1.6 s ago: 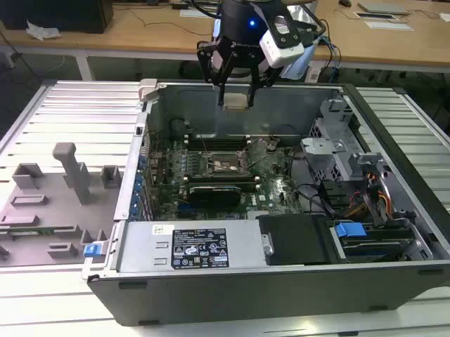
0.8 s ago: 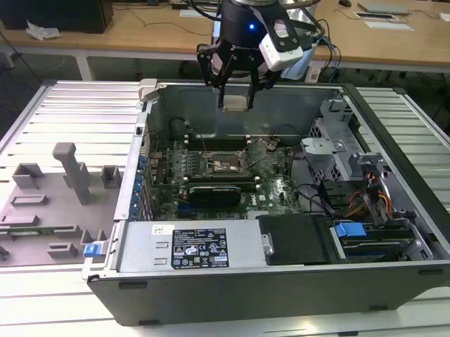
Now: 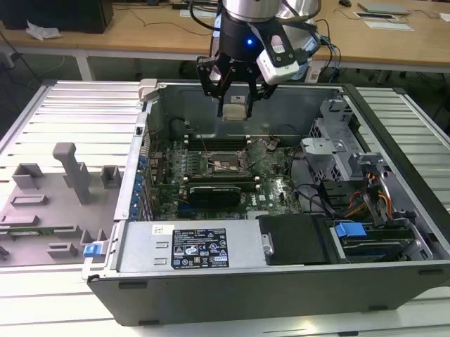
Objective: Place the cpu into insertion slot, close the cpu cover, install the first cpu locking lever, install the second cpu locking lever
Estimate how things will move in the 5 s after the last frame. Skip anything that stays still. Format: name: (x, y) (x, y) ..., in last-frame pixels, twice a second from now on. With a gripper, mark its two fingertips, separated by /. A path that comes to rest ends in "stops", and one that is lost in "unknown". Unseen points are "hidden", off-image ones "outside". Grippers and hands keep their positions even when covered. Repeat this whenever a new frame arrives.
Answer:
silver cpu chip: (234, 112) (233, 118) (232, 123) (232, 130) (231, 137) (231, 138) (232, 139) (232, 139) (232, 141) stops
gripper: (246, 115)/(222, 114) (244, 122)/(221, 121) (243, 126)/(220, 126) (242, 133)/(220, 132) (242, 138)/(220, 136) (243, 140)/(221, 137) (243, 142)/(222, 137) (244, 143)/(223, 137) (245, 146)/(225, 137) stops

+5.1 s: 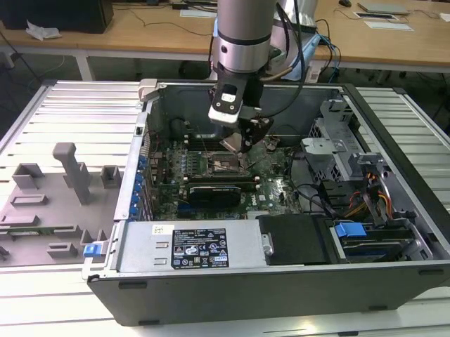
silver cpu chip: (233, 143) (234, 144) (235, 146) (236, 147) (236, 148) (234, 151) (233, 153) (231, 156) (229, 158) stops
gripper: (245, 150)/(229, 138) (244, 151)/(231, 138) (244, 153)/(233, 139) (243, 156)/(235, 141) (242, 158)/(236, 143) (240, 161)/(237, 146) (238, 164)/(235, 148) (232, 165)/(229, 150) (229, 167)/(227, 152) stops

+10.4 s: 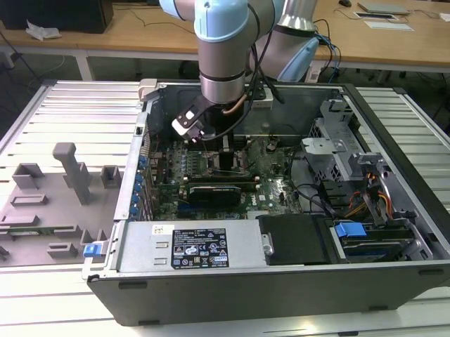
gripper: (226, 172)/(224, 155) (226, 169)/(225, 153) (226, 169)/(225, 152) (226, 166)/(225, 156) (225, 162)/(225, 161) (226, 161)/(226, 161) (226, 159)/(226, 159) (227, 152)/(227, 152) (228, 146)/(228, 146) (228, 142)/(228, 142) (226, 143)/(226, 142)

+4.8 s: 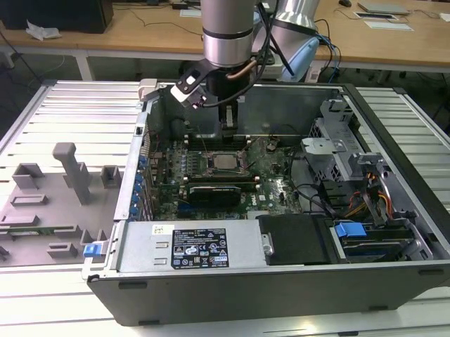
gripper: (227, 143)/(227, 142) (228, 143)/(228, 143) (229, 143)/(229, 143) (229, 143)/(229, 143) (229, 143)/(229, 143) (231, 143)/(231, 143) (239, 142)/(239, 142) (240, 141)/(240, 141) (247, 141)/(247, 141) (259, 142)/(259, 142) (272, 142)/(271, 142)

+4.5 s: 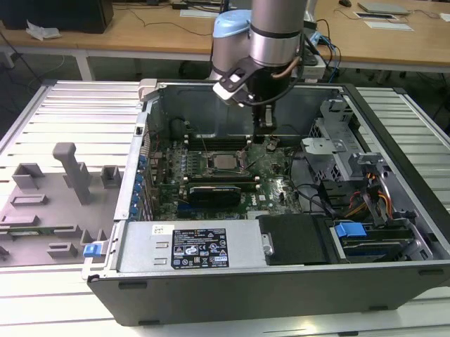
metal cpu cover frame: (255, 152) (255, 152) (255, 152) (255, 152) (255, 152) (254, 152) (253, 150) (250, 148) (243, 151) (235, 156) (228, 161)
gripper: (259, 142)/(259, 142) (272, 142)/(271, 142) (273, 144)/(273, 144) (272, 148)/(272, 148) (272, 148)/(272, 148) (271, 148)/(271, 148) (265, 148)/(265, 147) (262, 147)/(262, 147) (254, 146)/(254, 146) (245, 144)/(245, 144) (238, 144)/(238, 144)

